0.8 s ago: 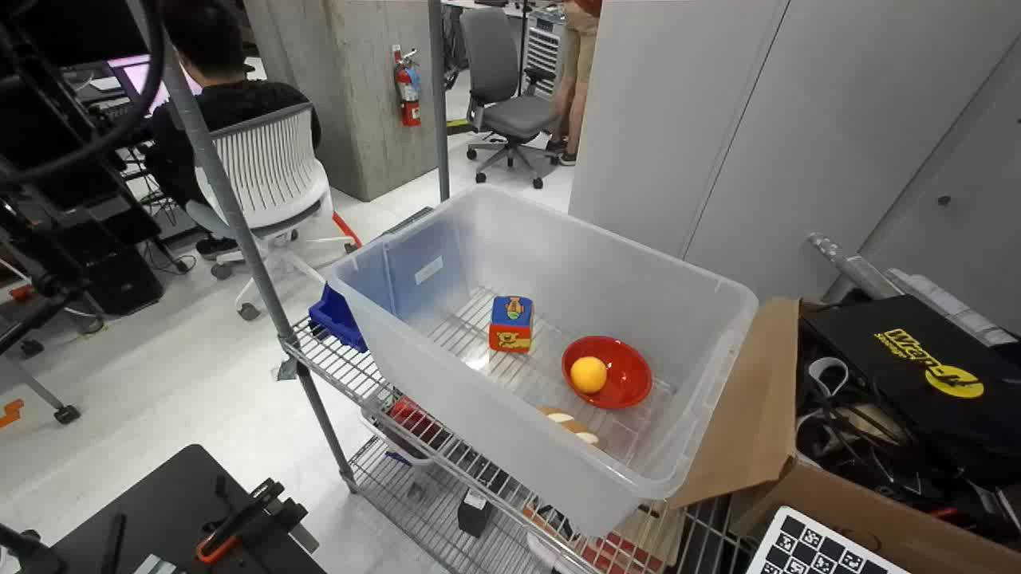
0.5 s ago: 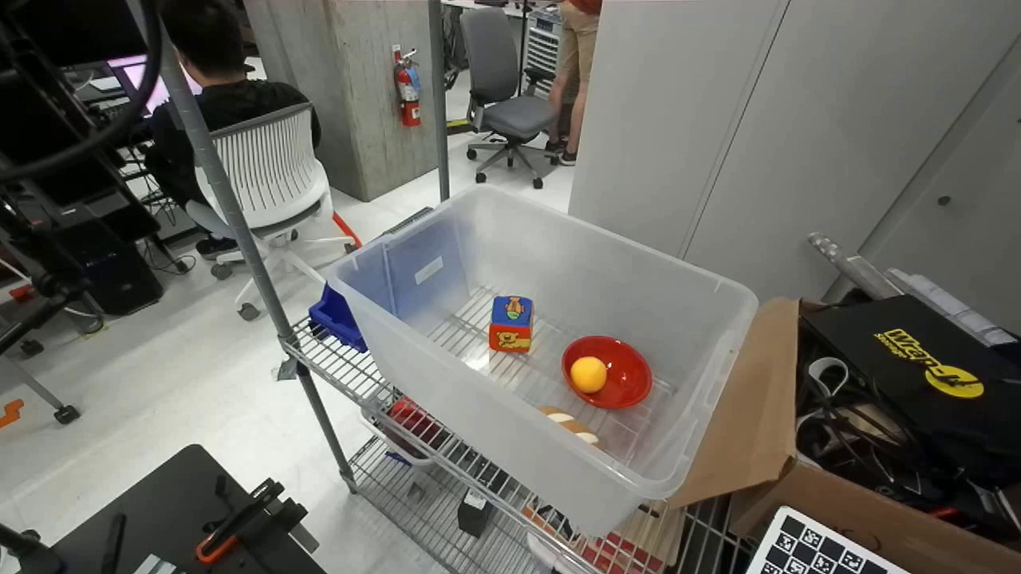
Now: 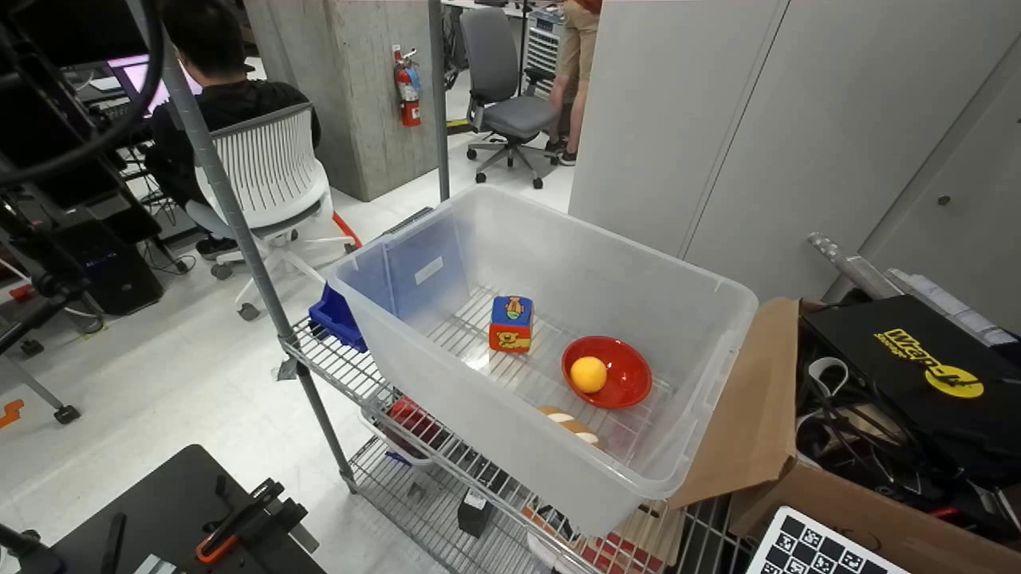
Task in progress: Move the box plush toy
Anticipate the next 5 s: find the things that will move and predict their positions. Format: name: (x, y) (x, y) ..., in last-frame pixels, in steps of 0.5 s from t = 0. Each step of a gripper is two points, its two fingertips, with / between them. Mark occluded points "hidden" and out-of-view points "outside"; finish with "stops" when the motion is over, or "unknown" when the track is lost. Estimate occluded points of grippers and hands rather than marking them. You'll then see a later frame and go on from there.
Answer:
colorful plush cube: (510, 324) (510, 324) (510, 324) (510, 324) (510, 324) (510, 324) (510, 324) (510, 324) (512, 317) (493, 290) (476, 320)
gripper: (146, 234)/(117, 174) (250, 200)/(214, 153) (415, 172)/(377, 130) (504, 202)/(474, 163) (535, 260)/(514, 221) (540, 302)/(523, 266) (520, 326)/(507, 292) (516, 338)/(507, 312) (518, 335)/(514, 326) (498, 308)/(498, 308) (487, 329)/(487, 329)

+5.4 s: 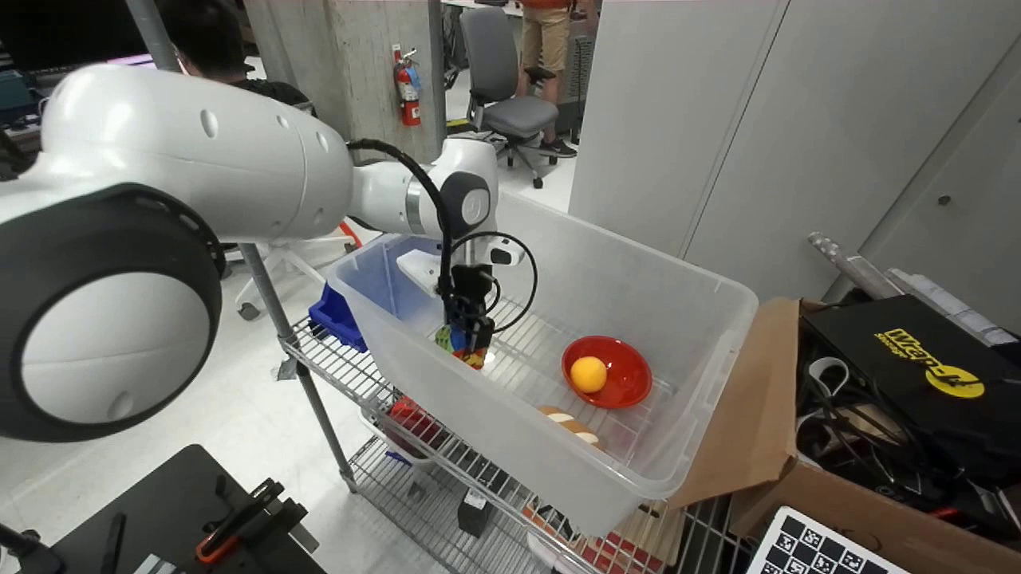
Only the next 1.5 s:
gripper: (470, 355)/(470, 355) (468, 373)/(466, 370) (463, 361)/(447, 348) (467, 324)/(442, 307)

